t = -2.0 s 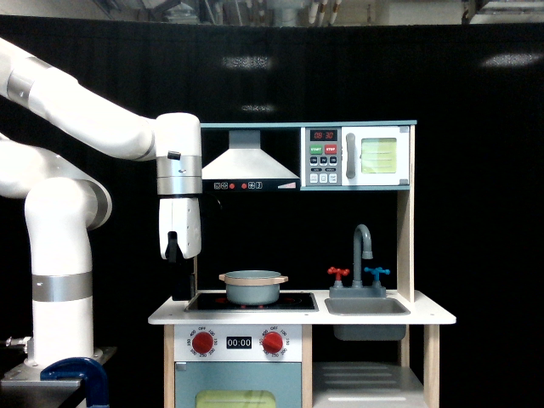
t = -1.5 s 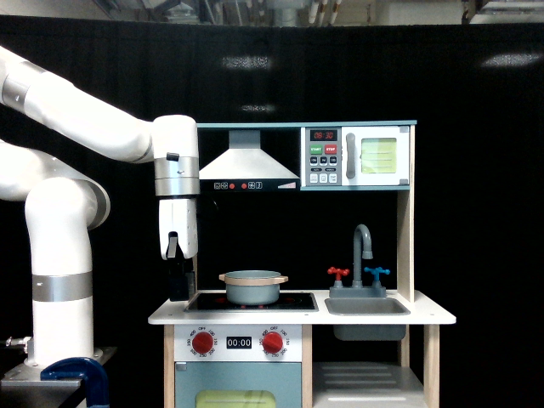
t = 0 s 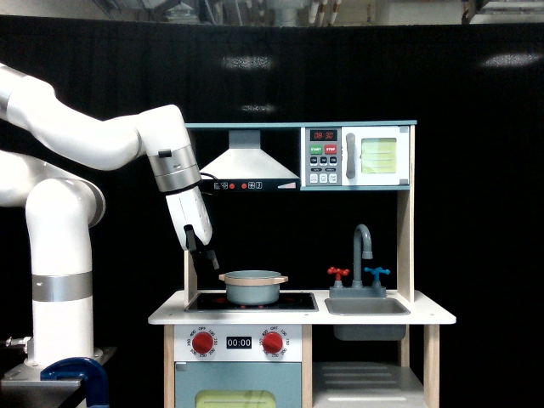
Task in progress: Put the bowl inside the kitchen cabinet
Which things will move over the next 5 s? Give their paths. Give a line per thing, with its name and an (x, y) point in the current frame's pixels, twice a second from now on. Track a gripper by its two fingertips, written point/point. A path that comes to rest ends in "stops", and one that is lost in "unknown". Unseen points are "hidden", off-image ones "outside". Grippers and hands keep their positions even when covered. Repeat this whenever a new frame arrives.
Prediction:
gripper: (215, 266)/(207, 281) (241, 258)/(243, 275) (250, 256)/(257, 268) (244, 252)/(253, 268) (240, 250)/(247, 272) (238, 247)/(244, 272) (235, 247)/(246, 276) (237, 248)/(249, 278) (245, 248)/(248, 279) (244, 249)/(248, 280) (243, 253)/(247, 284)

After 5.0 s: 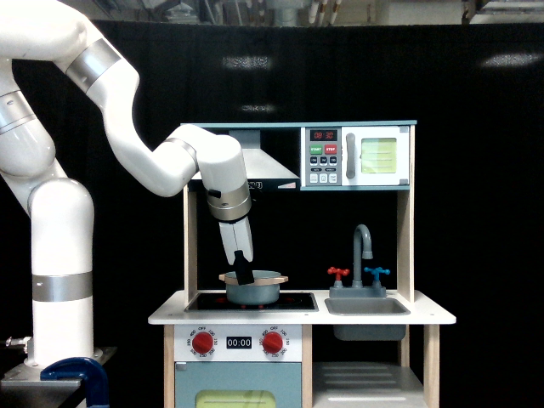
grey-blue toy pot with tan handles: (253, 287) (251, 286) (249, 284) (247, 282) (248, 281) (273, 275) (292, 295) (305, 331) (337, 356) (351, 365) (365, 375)
gripper: (243, 253)/(247, 284) (244, 257)/(248, 288) (246, 259)/(250, 290) (250, 278)/(251, 285) (254, 278)/(254, 278) (275, 279)/(275, 279) (296, 295)/(296, 295) (313, 333)/(313, 333) (346, 360)/(346, 360) (367, 375)/(367, 375) (376, 381)/(376, 381)

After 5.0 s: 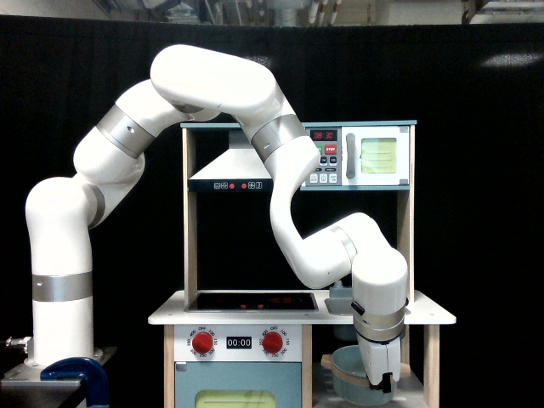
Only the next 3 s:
grey-blue toy pot with tan handles: (365, 375) (364, 374) (364, 373) (360, 372) (356, 382) stops
gripper: (376, 381)/(376, 381) (380, 382)/(380, 382) (375, 377)/(375, 377) (371, 377)/(371, 377) (362, 361)/(371, 392) (356, 352)/(368, 392) (349, 343)/(362, 384)

